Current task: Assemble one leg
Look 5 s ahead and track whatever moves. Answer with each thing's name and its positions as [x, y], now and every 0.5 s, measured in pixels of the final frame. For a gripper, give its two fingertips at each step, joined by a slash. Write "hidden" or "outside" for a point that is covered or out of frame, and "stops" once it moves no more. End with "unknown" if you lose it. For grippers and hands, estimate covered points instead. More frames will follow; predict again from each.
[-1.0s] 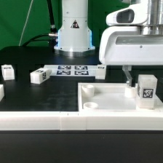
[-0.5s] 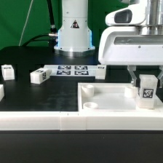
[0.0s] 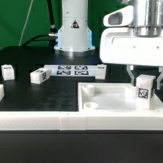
gripper: [140, 86]/[154, 88] [141, 86]/[151, 88] [145, 85]/[151, 88] [139, 84]/[158, 90] [132, 86]/outside [132, 86]/outside [137, 86]/[155, 86] [140, 86]/[154, 86] [139, 86]/[153, 87] [142, 85]/[151, 88] [144, 85]/[149, 88]

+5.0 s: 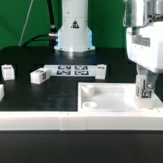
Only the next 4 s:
white table leg with tags: [145, 92] [145, 92] [145, 92] [145, 92] [143, 92] [142, 92] [129, 92] [125, 91] [125, 91]
white square tabletop: [116, 99] [116, 99] [116, 99] [116, 99] [115, 99] [114, 99] [104, 97] [102, 97] [101, 97]
gripper: [144, 85]/[149, 88] [138, 84]/[159, 90] [131, 85]/[162, 88] [128, 86]/[159, 86] [133, 86]/[152, 86] [136, 86]/[151, 87] [125, 85]/[139, 87] [116, 84]/[132, 88] [111, 82]/[137, 90]

